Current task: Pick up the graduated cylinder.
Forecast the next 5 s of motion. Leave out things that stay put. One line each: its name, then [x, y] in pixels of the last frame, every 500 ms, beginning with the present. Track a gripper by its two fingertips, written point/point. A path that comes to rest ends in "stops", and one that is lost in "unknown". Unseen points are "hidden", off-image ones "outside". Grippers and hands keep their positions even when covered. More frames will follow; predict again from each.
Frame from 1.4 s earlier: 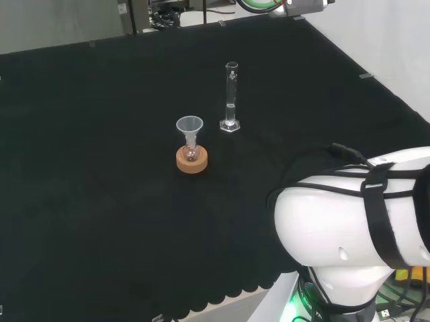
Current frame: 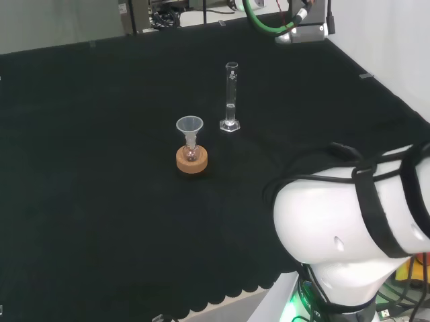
robot gripper: outside outside outside [243, 32]/[260, 12] [251, 28]/[264, 8] [258, 25]/[269, 4] [259, 36]/[267, 13] [249, 67]/[256, 41] [241, 92]/[245, 65] [238, 95]/[240, 67] [231, 99]/[234, 70]

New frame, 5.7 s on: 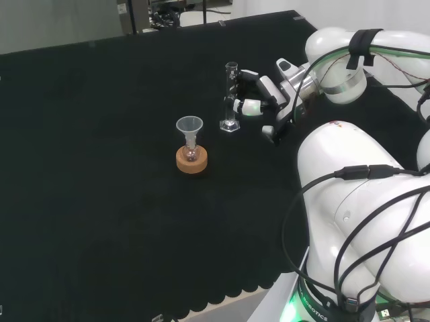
glass graduated cylinder: [230, 98] [230, 98] [230, 98] [230, 98] [230, 98] [231, 98] [232, 97] [233, 95] [236, 91] [238, 89] [240, 88]
robot gripper: [226, 101]/[230, 72] [225, 100]/[226, 73] [223, 99]/[224, 74] [224, 98]/[225, 74] [223, 99]/[223, 77] [223, 98]/[222, 80] [225, 95]/[223, 83] [227, 91]/[225, 82] [228, 87]/[226, 78] stops

